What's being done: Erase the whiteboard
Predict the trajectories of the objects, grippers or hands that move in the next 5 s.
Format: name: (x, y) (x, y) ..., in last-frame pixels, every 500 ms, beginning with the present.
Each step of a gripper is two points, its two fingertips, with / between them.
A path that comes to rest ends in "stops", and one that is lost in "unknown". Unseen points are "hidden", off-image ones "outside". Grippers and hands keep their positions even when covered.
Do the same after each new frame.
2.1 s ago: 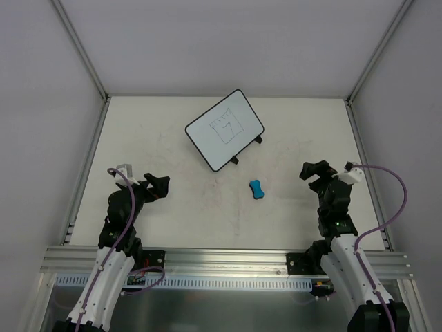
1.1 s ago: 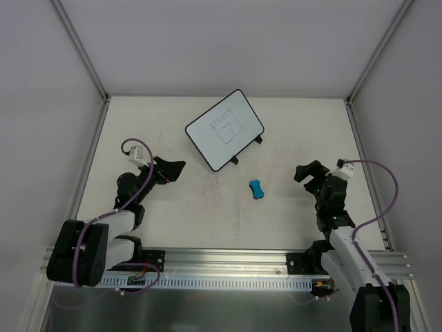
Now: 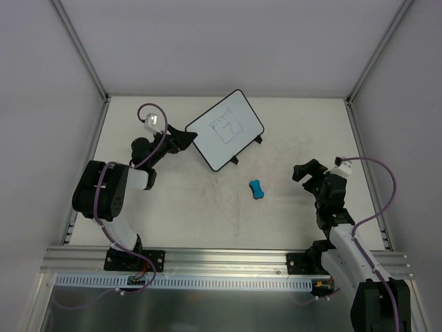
blue bone-shaped eraser: (257, 190) (257, 190) (257, 190) (257, 190) (257, 190) (257, 190) (257, 190) (257, 190) (257, 189) (253, 179) (236, 135)
robot's left gripper: (187, 135)/(196, 133) (198, 133)/(205, 132) (200, 138)/(204, 137) (202, 138)/(203, 137) stops
robot's right gripper: (296, 165)/(313, 175) (295, 166)/(313, 176) (294, 165)/(312, 174) (291, 163)/(308, 172) (256, 165)/(276, 164) (251, 177)/(268, 172) (249, 188)/(262, 184) (252, 189)/(260, 187) (253, 189)/(259, 187) (250, 180)/(255, 178) (233, 134)/(239, 133)

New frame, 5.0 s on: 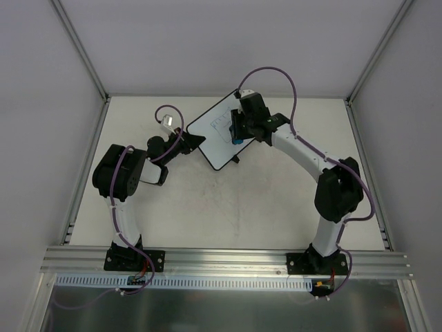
blue bone-shaped eraser: (236, 135) (234, 115) (226, 114) (223, 116) (230, 114) (239, 111) (237, 113) (225, 119) (210, 127) (207, 127) (220, 126)
robot's right gripper: (233, 134)/(239, 133) (231, 113)/(236, 113) (223, 112)/(229, 112) (220, 115)/(225, 115) (227, 112)/(232, 113) (238, 110)/(243, 111) (236, 111)/(241, 112) (222, 118)/(227, 117) (205, 129)/(209, 126) (206, 128)/(210, 126) (236, 121)/(241, 122)

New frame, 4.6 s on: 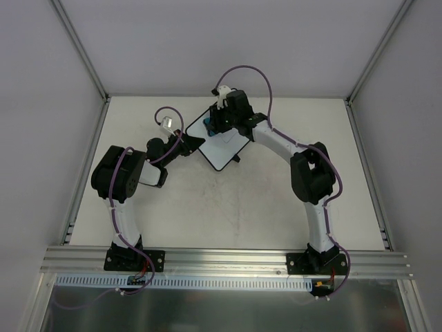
blue bone-shaped eraser: (210, 127) (223, 126) (236, 125) (243, 125) (228, 131) (212, 139) (218, 138) (238, 135) (244, 138) (255, 147) (253, 148)
robot's right gripper: (209, 126)/(213, 124) (239, 121)/(243, 122) (244, 122)/(248, 124) (242, 123)/(247, 125) (224, 131)/(229, 131) (209, 139)/(214, 137) (213, 137)/(218, 136) (236, 134)/(241, 135) (242, 133)/(246, 135) (250, 143)/(255, 144) (250, 149)/(255, 149)

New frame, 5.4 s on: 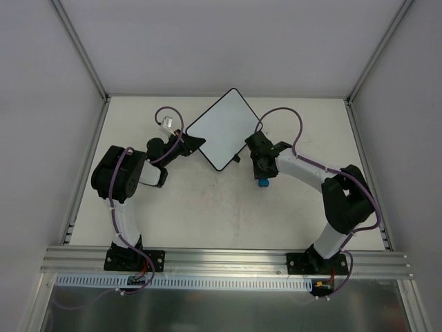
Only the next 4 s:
robot's left gripper: (206, 140)/(206, 140) (205, 140)/(205, 140) (205, 141)/(205, 141) (205, 148)/(208, 147) (200, 153)/(210, 149) (194, 162)/(204, 159) (187, 162)/(198, 161) (174, 170)/(189, 168) (161, 170)/(179, 171)
robot's right gripper: (260, 176)/(266, 176) (255, 183)/(263, 182) (248, 183)/(265, 180) (248, 184)/(265, 182) (248, 182)/(265, 180) (253, 178)/(271, 177) (268, 175)/(290, 175) (277, 178)/(299, 177) (281, 178)/(304, 179)

